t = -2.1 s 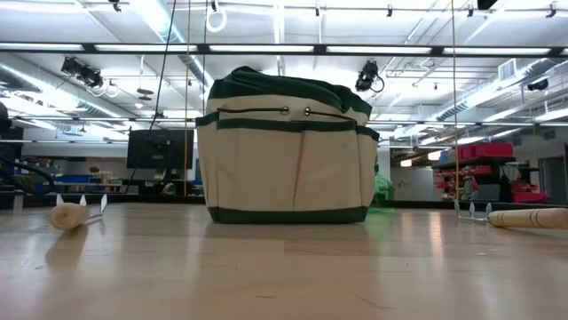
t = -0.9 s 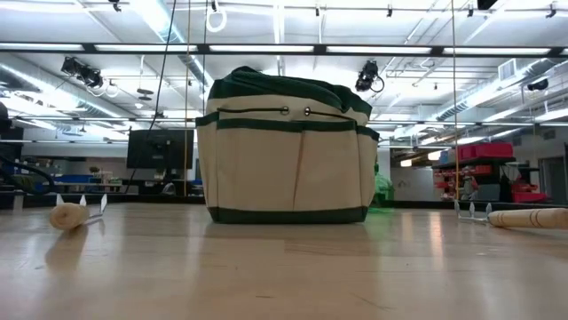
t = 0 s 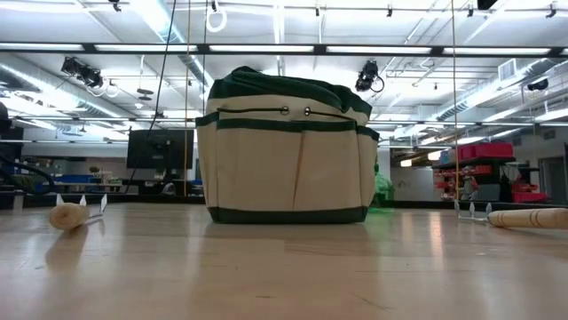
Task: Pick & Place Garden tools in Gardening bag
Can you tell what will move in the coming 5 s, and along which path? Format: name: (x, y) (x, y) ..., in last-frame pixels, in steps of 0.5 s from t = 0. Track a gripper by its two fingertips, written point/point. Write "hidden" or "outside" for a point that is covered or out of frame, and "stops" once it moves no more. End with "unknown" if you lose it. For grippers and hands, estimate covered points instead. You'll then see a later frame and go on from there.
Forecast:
robot's right gripper: outside outside outside outside outside outside outside outside outside outside (397, 7)/(397, 7)

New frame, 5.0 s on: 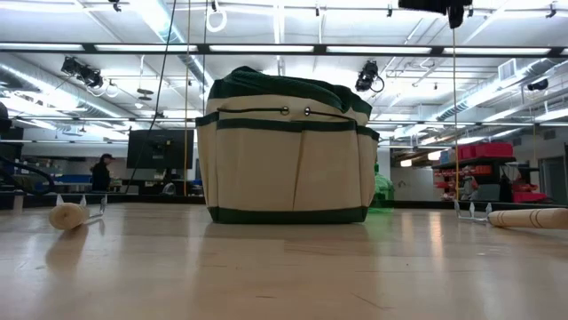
robot's right gripper: (397, 7)/(397, 7) (394, 36)/(394, 36) (382, 64)/(382, 64) (381, 67)/(381, 68) (392, 43)/(392, 43) (416, 34)/(416, 34) (452, 41)/(452, 41) (463, 34)/(463, 34) (476, 36)/(476, 36) (491, 51)/(490, 51) (488, 71)/(486, 71)

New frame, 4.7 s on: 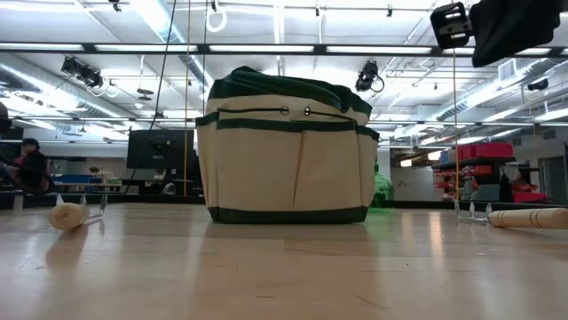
robot's right gripper: (477, 67)/(476, 67) (486, 79)/(484, 79) (501, 54)/(496, 55) (486, 45)/(479, 45) (470, 74)/(465, 73) (545, 83)/(537, 82) outside/(566, 82) outside/(559, 98) outside/(546, 125) outside/(527, 152) (564, 167)/(506, 162)

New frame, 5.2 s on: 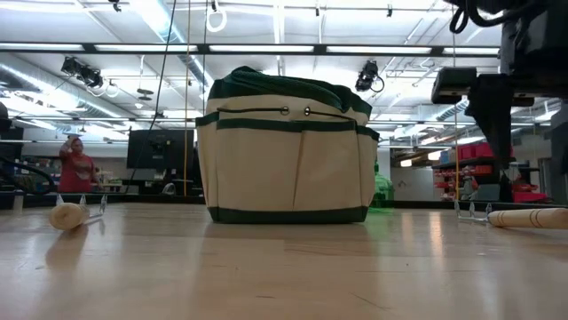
wooden-handled hand cultivator: (520, 217) (520, 217) (520, 217) (525, 217) (529, 218) (529, 218) (528, 213) (525, 189) (522, 165) (517, 139) (513, 126)
robot's right gripper: (563, 178)/(506, 173) (551, 209)/(502, 205) (548, 225)/(504, 222) (549, 234)/(507, 232) (537, 234)/(517, 232) (537, 234)/(518, 232) (538, 233)/(519, 232) (537, 209)/(519, 208) (531, 180)/(512, 179) (527, 150)/(508, 148) (520, 134)/(502, 134)

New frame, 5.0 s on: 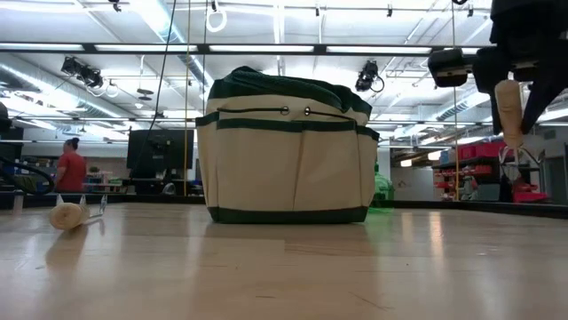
wooden-handled hand cultivator: (513, 126) (501, 93) (484, 69) (480, 48) (485, 36) (489, 24) (493, 14) hidden (451, 2) (442, 2) hidden
robot's right gripper: (520, 134)/(502, 134) (503, 98)/(486, 99) (480, 68)/(466, 71) (473, 37)/(462, 42) (480, 10)/(469, 16) outside/(476, 0) outside outside outside outside outside

